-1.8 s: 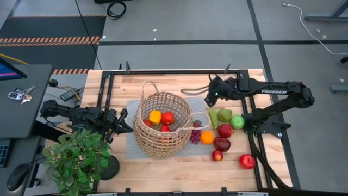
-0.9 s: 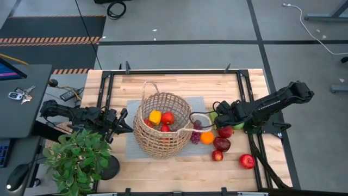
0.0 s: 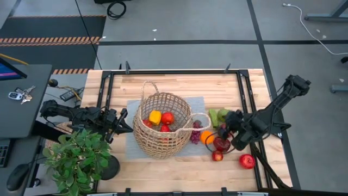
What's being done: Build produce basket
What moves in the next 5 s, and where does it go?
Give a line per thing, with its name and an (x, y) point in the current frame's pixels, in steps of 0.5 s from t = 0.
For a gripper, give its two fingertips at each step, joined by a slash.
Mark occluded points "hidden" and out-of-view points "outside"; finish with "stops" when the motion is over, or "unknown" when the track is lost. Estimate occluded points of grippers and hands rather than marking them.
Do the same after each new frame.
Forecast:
orange: (207, 137) (207, 137) (207, 137) (207, 137) (205, 138) (200, 138) (192, 136) (184, 134) (187, 126) (188, 122) (181, 116)
purple grape bunch: (196, 132) (196, 132) (196, 132) (196, 132) (195, 133) (195, 135) (196, 139) (197, 142) stops
right gripper: (220, 136)/(223, 125) (202, 147)/(209, 134) (199, 152)/(206, 139) (202, 146)/(210, 132) (201, 144)/(208, 132) (196, 144)/(202, 131) (187, 144)/(194, 128) (178, 143)/(185, 125) (181, 134)/(188, 115) (187, 130)/(187, 115) (180, 124)/(180, 110)

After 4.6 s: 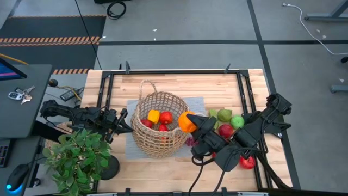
orange: (188, 121) (179, 115) (171, 108) (164, 104) (164, 112) (164, 120) (165, 125) (166, 128) (164, 130) (164, 134) (164, 134)
right gripper: (188, 130)/(186, 115) (177, 123)/(178, 109) (167, 116)/(170, 103) (158, 111)/(163, 99) (160, 117)/(165, 106) (161, 123)/(167, 113) (172, 122)/(178, 109) (188, 119)/(194, 105) (203, 113)/(210, 102) (207, 108)/(218, 101) (208, 113)/(220, 107)

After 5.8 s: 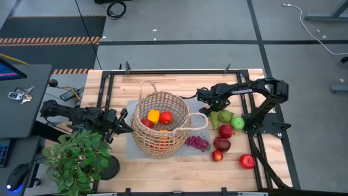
green cucumber: (214, 118) (214, 118) (208, 112) (197, 102) (187, 102) (177, 102) (178, 108) (178, 113) (176, 98) (177, 95) (170, 100)
right gripper: (210, 115)/(217, 112) (210, 115)/(217, 111) (204, 109)/(211, 105) (193, 102)/(199, 96) (184, 103)/(188, 95) (175, 105)/(177, 94) (176, 112)/(177, 102) (178, 120)/(176, 111) (174, 94)/(180, 87) (176, 88)/(183, 82) (168, 96)/(174, 89)

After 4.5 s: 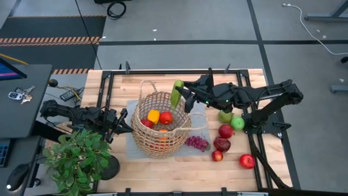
green cucumber: (177, 95) (170, 100) (163, 106) (157, 112) (154, 118) (153, 121) (162, 127) stops
right gripper: (176, 88)/(183, 82) (168, 96)/(174, 89) (160, 104)/(164, 96) (153, 111)/(157, 103) (151, 118)/(154, 112) (150, 121)/(155, 112) (152, 114)/(159, 106) (174, 118)/(179, 105) (200, 127)/(205, 114) (211, 139)/(218, 126) (215, 149)/(222, 136)

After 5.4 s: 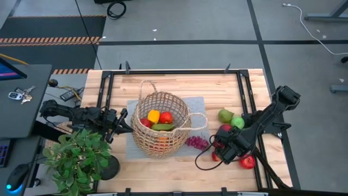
dark red apple: (222, 144) (222, 143) (214, 141) (205, 140) (185, 147) (184, 114) (182, 98) (180, 99) (180, 99) (179, 92) (172, 96)
right gripper: (216, 151)/(224, 137) (217, 150)/(224, 136) (210, 149)/(216, 134) (202, 149)/(208, 132) (182, 156)/(185, 136) (178, 123)/(186, 105) (176, 108)/(185, 91) (179, 109)/(180, 95) (179, 109)/(179, 95) (175, 100)/(181, 85) (167, 101)/(176, 90)

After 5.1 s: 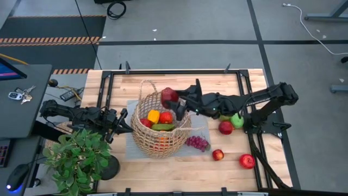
dark red apple: (170, 98) (169, 105) (160, 111) (160, 120) (173, 123) (178, 121) stops
green pear: (225, 114) (225, 114) (225, 114) (225, 114) (225, 114) (225, 114) (225, 114) (225, 114) (225, 114) (225, 114) (219, 108)
right gripper: (165, 102)/(174, 91) (165, 109)/(169, 95) (156, 116)/(162, 105) (157, 123)/(164, 113) (162, 116)/(169, 102) (190, 111)/(197, 97) (206, 108)/(212, 96) (216, 113)/(223, 101) (220, 118)/(227, 107) (221, 120)/(228, 109) (216, 114)/(222, 103)

